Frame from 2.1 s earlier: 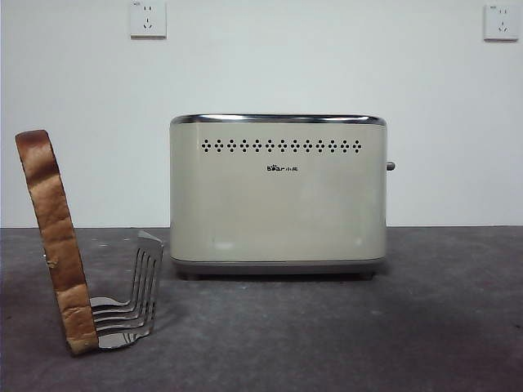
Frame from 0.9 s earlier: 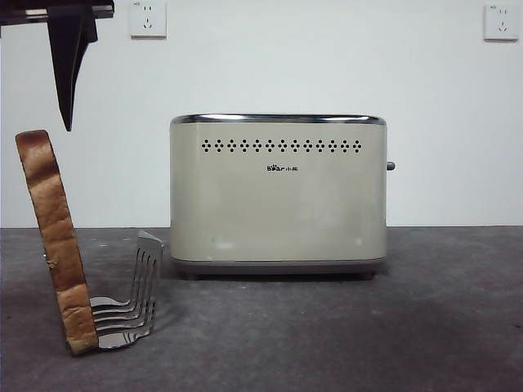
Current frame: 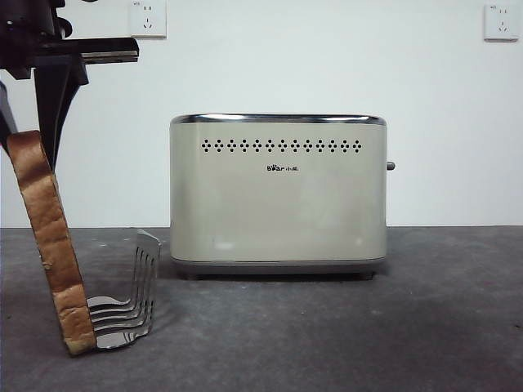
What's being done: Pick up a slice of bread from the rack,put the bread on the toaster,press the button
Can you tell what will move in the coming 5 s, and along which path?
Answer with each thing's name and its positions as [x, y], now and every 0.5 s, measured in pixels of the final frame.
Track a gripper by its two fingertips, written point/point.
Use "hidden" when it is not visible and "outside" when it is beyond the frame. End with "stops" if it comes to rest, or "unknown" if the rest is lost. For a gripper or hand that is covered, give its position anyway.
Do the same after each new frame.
slice of bread: [53, 241] [65, 180] [141, 56] [196, 0] [223, 10] [241, 48] [253, 72] [262, 91] [267, 93] [268, 92] [268, 100]
left gripper: [19, 171]/[52, 171] [33, 102]/[66, 109] outside outside outside outside [239, 33]/[237, 30] [252, 59]/[251, 57] [262, 63]/[261, 61] [268, 60]/[267, 58] [268, 69]/[268, 68]

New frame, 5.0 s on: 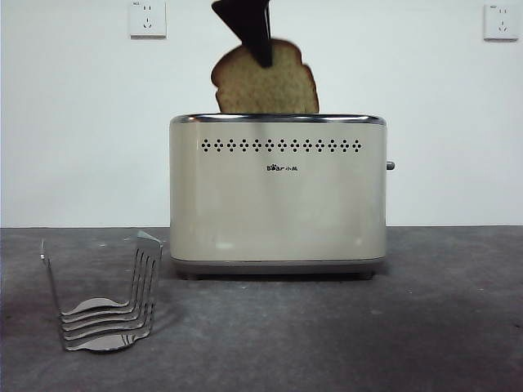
slice of bread: [268, 100] [272, 119] [270, 116] [279, 128] [281, 131] [281, 131] [281, 131] [281, 134] [281, 161] [281, 169] [281, 171]
gray toaster lever: [391, 166] [391, 166] [391, 166] [391, 167] [391, 167] [391, 167] [391, 167] [391, 170] [391, 195] [390, 208] [390, 211]
left gripper: [268, 69]/[267, 67] [276, 88]/[276, 87] [279, 92]/[278, 91] outside outside outside outside outside outside outside outside
right gripper: outside outside outside outside outside [449, 47]/[452, 50] [397, 122]/[400, 125] [384, 159]/[386, 162] [382, 186]/[384, 189] [381, 199]/[383, 202] [381, 202]/[383, 205]

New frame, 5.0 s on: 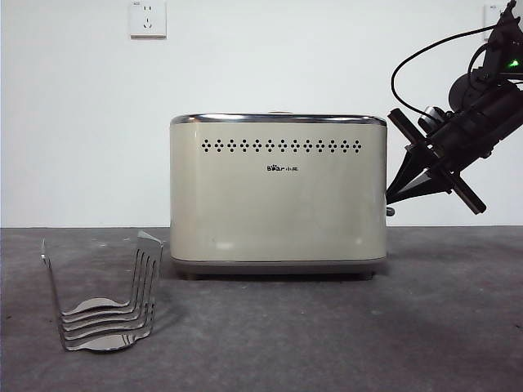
slice of bread: [281, 171] [281, 171] [280, 157] [281, 135] stops
gray toaster lever: [390, 212] [390, 210] [390, 188] [391, 171] stops
right gripper: [381, 202]/[383, 205] [383, 201]/[385, 205] [387, 183]/[390, 186] outside outside outside outside outside outside outside outside

